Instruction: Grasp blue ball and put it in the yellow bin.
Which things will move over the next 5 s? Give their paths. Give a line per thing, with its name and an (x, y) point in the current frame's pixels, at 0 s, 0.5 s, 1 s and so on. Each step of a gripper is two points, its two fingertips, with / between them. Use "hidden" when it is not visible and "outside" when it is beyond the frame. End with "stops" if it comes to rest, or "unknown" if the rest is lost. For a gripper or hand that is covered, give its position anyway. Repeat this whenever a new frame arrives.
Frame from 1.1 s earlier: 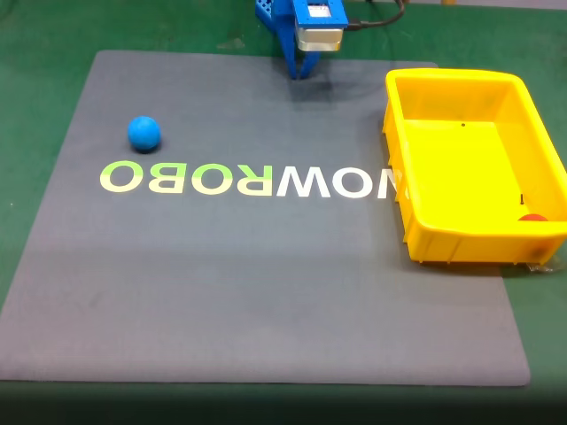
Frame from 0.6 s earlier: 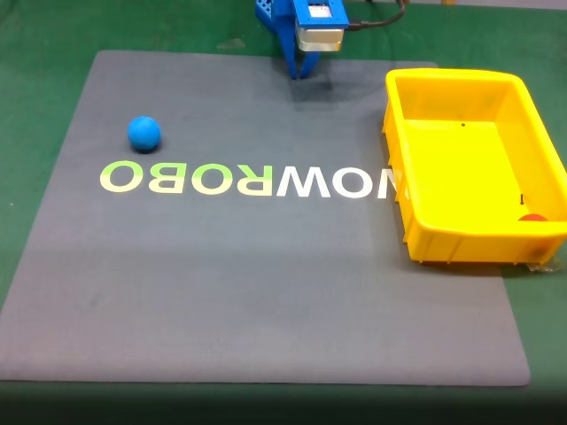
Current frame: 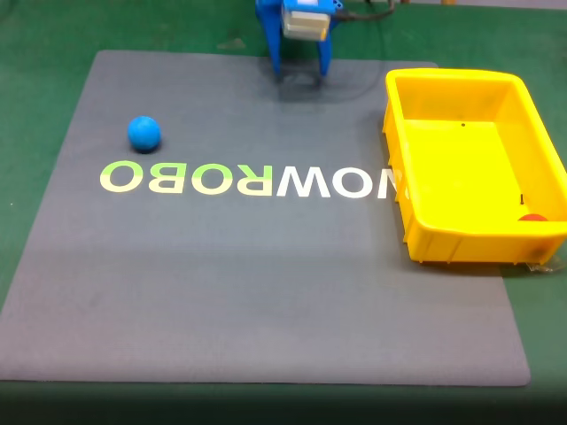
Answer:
blue ball: (144, 133) (144, 133) (144, 133) (144, 133) (145, 130) (160, 111) (175, 92) (263, 65) (464, 47) (492, 55) (491, 100)
blue robot gripper: (277, 73)/(323, 75) (205, 55)/(261, 70) (134, 80)/(189, 100) (120, 109)/(174, 126) (123, 132)/(176, 150) (138, 116)/(184, 132) (154, 101)/(193, 114) (245, 79)/(281, 86) (455, 66)/(485, 60) (484, 68)/(508, 62) (437, 71)/(465, 65)

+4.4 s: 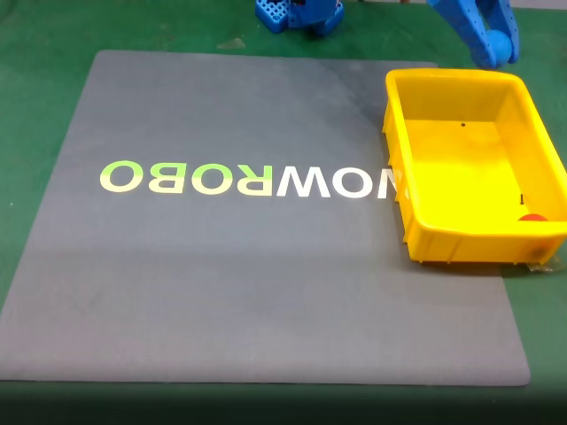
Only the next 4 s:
blue ball: (493, 49) (491, 94) (490, 139) (490, 156) stops
blue robot gripper: (490, 67)/(514, 62) (443, 70)/(471, 65) (397, 73)/(427, 67) (356, 76)/(383, 71) (320, 78)/(338, 75) (283, 80)/(293, 80) stops

